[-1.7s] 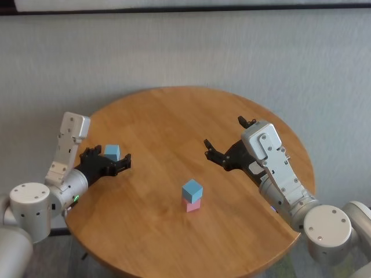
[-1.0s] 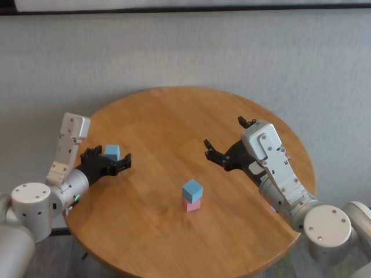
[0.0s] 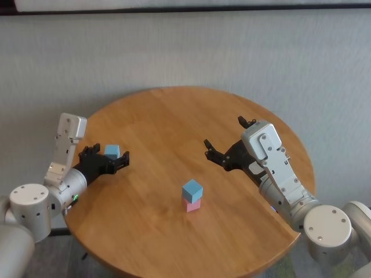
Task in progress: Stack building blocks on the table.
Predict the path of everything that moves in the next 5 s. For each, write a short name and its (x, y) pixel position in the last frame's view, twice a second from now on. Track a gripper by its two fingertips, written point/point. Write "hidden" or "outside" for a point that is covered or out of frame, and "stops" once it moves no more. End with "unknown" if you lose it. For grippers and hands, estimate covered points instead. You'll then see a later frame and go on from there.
robot's left gripper: (97, 148)/(125, 155) (97, 149)/(124, 156) (96, 150)/(124, 158) (96, 151)/(124, 159) (96, 153)/(123, 160) (97, 154)/(123, 160) (99, 154)/(120, 159) (103, 155)/(117, 159) stops

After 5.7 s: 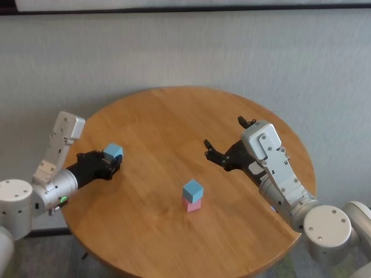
light blue cube: (113, 153) (146, 150) (169, 170) (184, 174) (190, 174) (192, 176) (192, 180) stops
robot's left gripper: (112, 150)/(123, 154) (144, 153)/(153, 160) (169, 166)/(177, 175) (183, 172)/(190, 181) (188, 172)/(195, 181) (190, 174)/(197, 182) (191, 177)/(198, 186) stops

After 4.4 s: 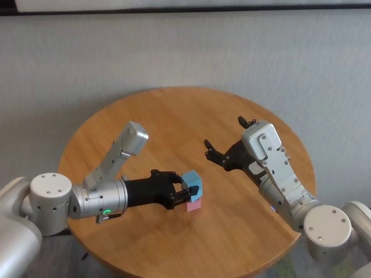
robot's left gripper: (189, 178)/(196, 187) (188, 178)/(196, 187) (188, 178)/(196, 187) (189, 179)/(196, 188) (189, 181)/(196, 191) (189, 181)/(197, 193) (187, 177)/(200, 196) (186, 174)/(202, 197) (181, 168)/(199, 191) (158, 147)/(181, 166) (132, 120)/(160, 133)

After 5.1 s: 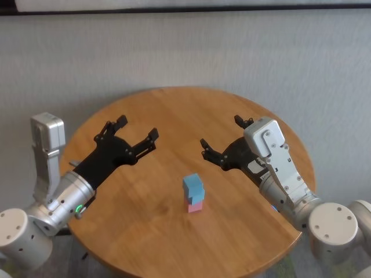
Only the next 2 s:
robot's left gripper: (129, 117)/(158, 129) (121, 111)/(152, 121) (115, 111)/(147, 119) stops
robot's right gripper: (201, 142)/(232, 121) (201, 135)/(233, 115) (199, 130)/(231, 109) stops

